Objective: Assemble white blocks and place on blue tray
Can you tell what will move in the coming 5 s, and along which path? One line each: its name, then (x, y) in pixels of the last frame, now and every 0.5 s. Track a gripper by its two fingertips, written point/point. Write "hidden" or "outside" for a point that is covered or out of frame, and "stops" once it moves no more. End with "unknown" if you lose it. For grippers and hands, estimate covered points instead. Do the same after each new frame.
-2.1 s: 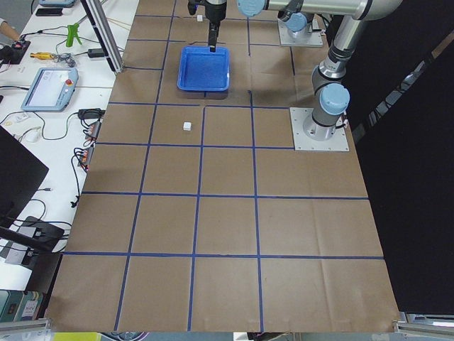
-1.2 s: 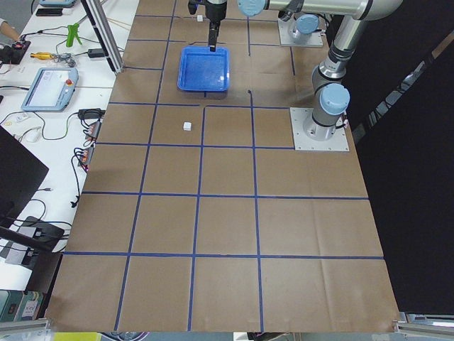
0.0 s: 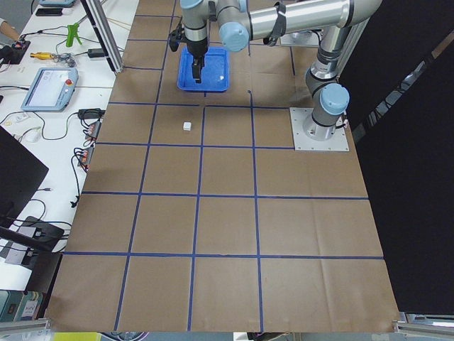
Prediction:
white block: (187, 126) (187, 126) (187, 126) (187, 126) (187, 126) (188, 115) (189, 103) (197, 92) (205, 81) (211, 74) (211, 73)
robot's left gripper: (198, 84)/(202, 69) (187, 115)/(191, 100) (187, 130)/(192, 116) (190, 133)/(193, 119) (191, 131)/(193, 124) (189, 127)/(190, 121) (189, 104)/(194, 99) (203, 77)/(209, 75) (209, 75)/(215, 74) stops
robot's right gripper: outside outside (210, 4)/(196, 4) (207, 16)/(194, 16) (206, 20)/(193, 19) (205, 20)/(192, 18) (203, 20)/(194, 19) (200, 19)/(195, 18) (197, 13)/(192, 13) (200, 19)/(195, 18) (205, 27)/(199, 26)

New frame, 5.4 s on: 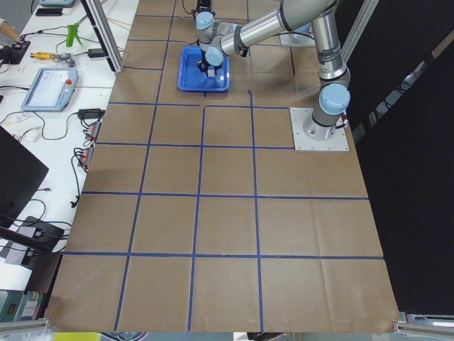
white block: hidden hidden (199, 43) (201, 50) (204, 61) (206, 64) (206, 64) (207, 65) (209, 66) stops
robot's left gripper: (209, 77)/(216, 75) (206, 72)/(218, 70) (212, 58)/(225, 54) (218, 46)/(232, 41) (221, 47)/(235, 36) (219, 46)/(222, 33) (219, 46)/(218, 32) stops
robot's right gripper: (207, 32)/(201, 32) (207, 36)/(201, 36) (204, 42)/(199, 41) (204, 51)/(199, 49) (209, 63)/(203, 62) (212, 67)/(206, 66) (210, 66)/(204, 65) (212, 66)/(206, 65) (215, 68)/(209, 67) stops

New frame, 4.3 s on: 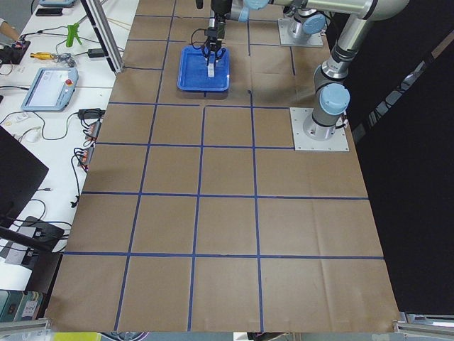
robot's right gripper: (215, 68)/(209, 67) (216, 69)/(210, 68) (216, 70)/(210, 69) (215, 70)/(210, 69) (216, 70)/(210, 69) (216, 70)/(210, 70) (216, 70)/(210, 69) (217, 70)/(208, 69) (217, 66)/(202, 63) (218, 48)/(204, 46) (215, 19)/(206, 13)

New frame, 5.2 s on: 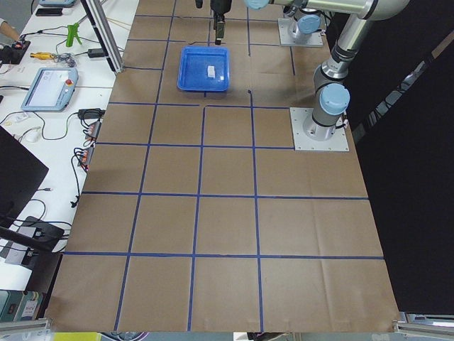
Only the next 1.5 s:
robot's right gripper: (214, 6)/outside outside outside outside

